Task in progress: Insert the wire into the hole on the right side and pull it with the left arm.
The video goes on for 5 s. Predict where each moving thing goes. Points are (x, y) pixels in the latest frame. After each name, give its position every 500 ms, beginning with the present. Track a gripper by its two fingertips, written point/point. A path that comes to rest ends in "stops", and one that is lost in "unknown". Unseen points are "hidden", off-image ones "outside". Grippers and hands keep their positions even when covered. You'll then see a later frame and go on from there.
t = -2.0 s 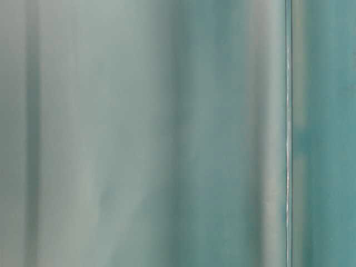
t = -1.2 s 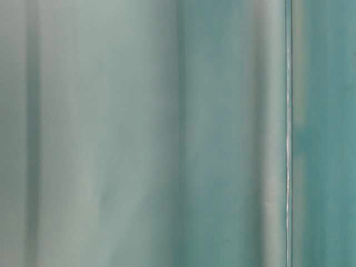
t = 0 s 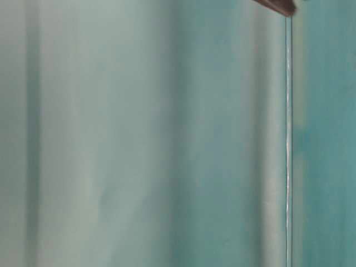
thin white wire: hidden hidden hidden hidden hidden hidden hidden hidden (297, 56) (293, 49) (297, 45)
right gripper: (293, 13)/(309, 0) (347, 37)/(355, 20) (353, 57)/(355, 41) (355, 69)/(355, 53) (355, 76)/(355, 61) (355, 73)/(355, 67) (355, 74)/(355, 72) (324, 69)/(327, 65) (292, 62)/(298, 56) (287, 49)/(294, 44) (291, 38)/(299, 32)
left gripper: outside (297, 249)/(314, 266) (307, 246)/(328, 263) (310, 243)/(333, 261) (309, 242)/(333, 259) (309, 241)/(333, 259) (309, 241)/(333, 259) (306, 239)/(330, 256) (295, 231)/(316, 246) (285, 224)/(304, 242) (306, 221)/(323, 245)

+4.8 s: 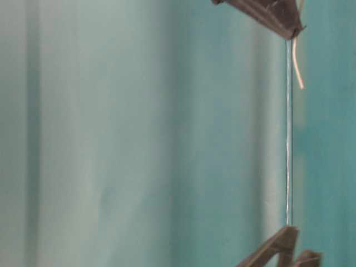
left gripper: (293, 228)/(315, 253) (325, 210)/(336, 233) (355, 192)/(355, 214) outside outside outside outside outside outside outside outside

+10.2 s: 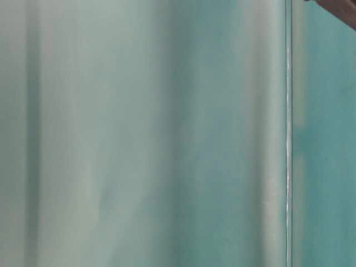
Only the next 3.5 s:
right gripper: (355, 50)/(355, 45) (355, 54)/(355, 48) (350, 65)/(355, 59) (325, 59)/(353, 53) (322, 58)/(349, 52) (322, 57)/(349, 51) (326, 57)/(351, 51) (327, 57)/(352, 51)

